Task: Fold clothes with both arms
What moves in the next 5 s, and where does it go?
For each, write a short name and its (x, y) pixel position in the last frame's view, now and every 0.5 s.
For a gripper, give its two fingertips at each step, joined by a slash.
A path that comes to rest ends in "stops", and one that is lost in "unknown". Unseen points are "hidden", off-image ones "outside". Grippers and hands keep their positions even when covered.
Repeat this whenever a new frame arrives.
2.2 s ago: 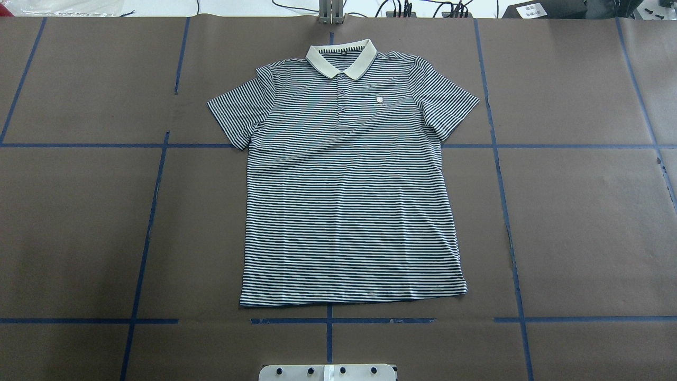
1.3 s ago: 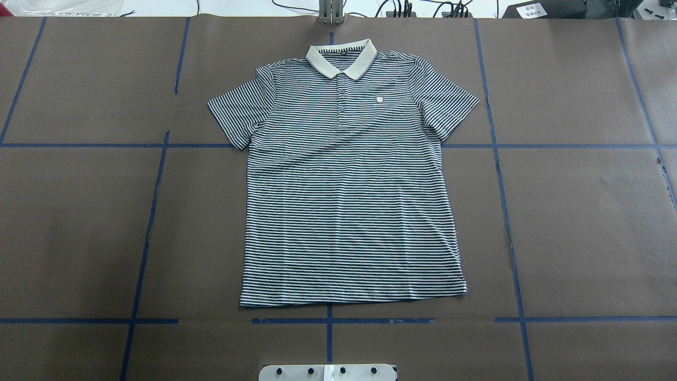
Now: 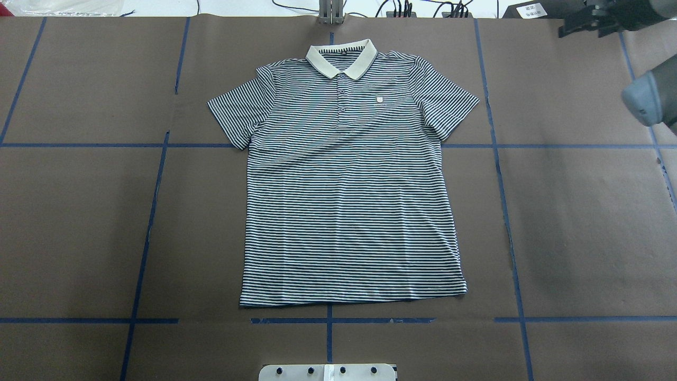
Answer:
robot's right gripper: (554, 33)/(592, 33) (477, 50)/(508, 54) (462, 79)/(487, 80) (460, 92)/(484, 92) (462, 96)/(484, 96) (462, 98)/(484, 98) (462, 99)/(482, 99) (470, 99)/(471, 99) (457, 89)/(457, 89) (412, 80)/(412, 80) (388, 86)/(388, 86)

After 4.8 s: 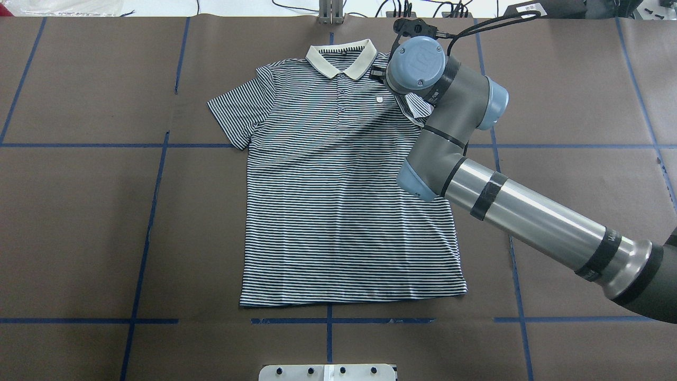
robot's left gripper: outside outside outside outside/(24, 41) (83, 39)/(115, 49) (154, 70)/(188, 67) (190, 95)/(223, 92) (200, 98)/(231, 100) (201, 98)/(228, 100) (198, 95)/(220, 95) (199, 96)/(219, 96)
robot's right gripper: (394, 83)/(394, 83) (382, 87)/(390, 89) (381, 65)/(413, 68) (445, 32)/(485, 31) (547, 26)/(586, 20) (596, 42)/(633, 33) (603, 48)/(640, 39) stops

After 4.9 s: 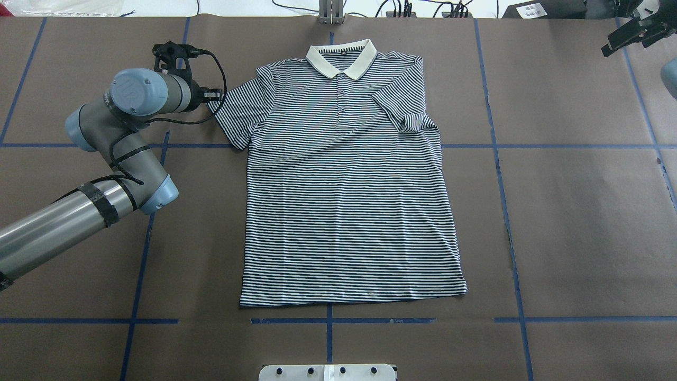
robot's left gripper: (199, 96)/(219, 96) (202, 95)/(222, 95) (204, 95)/(222, 95) (206, 95)/(223, 96) (207, 97)/(224, 98) (208, 99)/(224, 99) (221, 99)/(221, 99) (247, 84)/(248, 84) (288, 86)/(289, 86) (292, 92)/(294, 92) (290, 89)/(318, 90)

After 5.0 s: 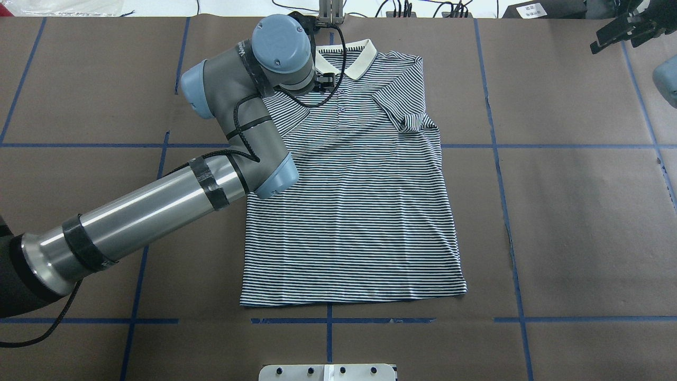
robot's left gripper: (288, 89)/(319, 90) (262, 106)/(301, 109) (239, 166)/(279, 171) (242, 250)/(281, 248) (243, 285)/(263, 282) (241, 292)/(261, 290) (242, 295)/(260, 293) (250, 294)/(251, 294) (250, 293)/(251, 293) stops
robot's right gripper: (592, 50)/(629, 44) (532, 86)/(571, 88) (484, 185)/(526, 193) (474, 253)/(511, 261) (472, 264)/(509, 272) (471, 264)/(508, 272) (472, 264)/(509, 271) (471, 264)/(508, 272) (462, 267)/(495, 276) (448, 269)/(476, 276) (446, 278)/(472, 284)

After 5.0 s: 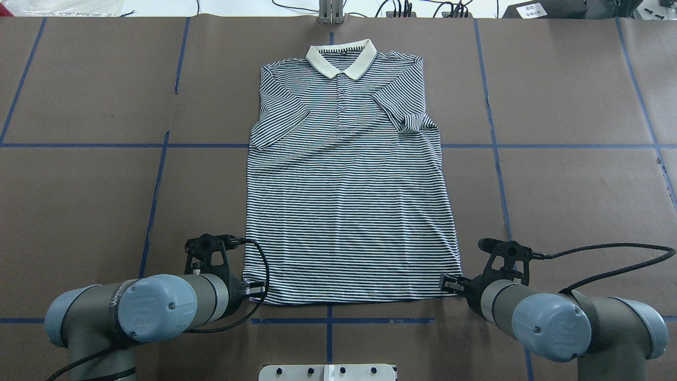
striped polo shirt: (348, 183) (348, 183) (348, 183) (348, 211) (346, 224) (344, 192) (345, 170) stops
robot's left gripper: (252, 288)/(252, 288) (252, 287)/(253, 287) (253, 287)/(253, 287) (232, 302)/(233, 302) (211, 304)/(212, 304) (219, 201)/(220, 201) (233, 135)/(234, 135) (242, 112)/(242, 112) (244, 112)/(244, 112) (242, 116)/(243, 116) (229, 117)/(251, 120)
robot's right gripper: (446, 278)/(472, 284) (451, 282)/(464, 285) (457, 280)/(457, 280) (479, 287)/(480, 287) (503, 294)/(504, 294) (468, 215)/(469, 215) (460, 139)/(461, 139) (438, 112)/(439, 113) (426, 106)/(426, 106) (428, 108)/(429, 108) (425, 96)/(442, 100)

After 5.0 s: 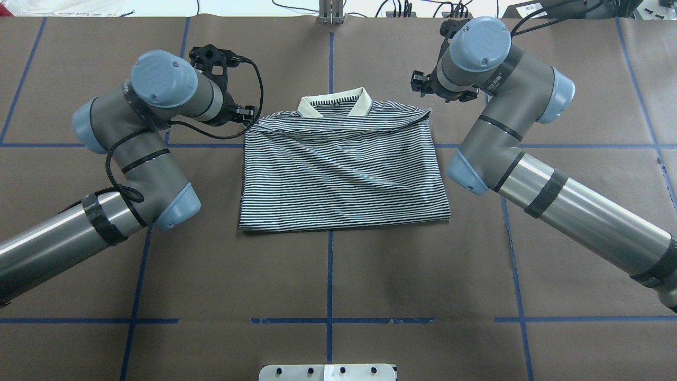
striped polo shirt: (342, 167) (342, 167) (342, 167) (342, 167) (342, 167) (339, 166) (317, 162) (289, 152) (280, 143) (270, 134) (266, 129)
robot's left gripper: (227, 119)/(252, 122) (214, 167)/(250, 169) (230, 208)/(253, 207) (238, 220)/(257, 218) (247, 222)/(251, 222) (242, 220)/(242, 220) (198, 162)/(199, 163) (184, 103)/(184, 103) (188, 58)/(189, 58) (161, 39)/(180, 44) (145, 27)/(180, 40)
robot's right gripper: (425, 94)/(445, 99) (429, 90)/(466, 97) (429, 90)/(467, 96) (429, 90)/(466, 96) (429, 90)/(467, 96) (430, 90)/(467, 96) (429, 90)/(466, 96) (428, 89)/(465, 96) (426, 87)/(463, 94) (405, 83)/(441, 92) (355, 82)/(379, 92)

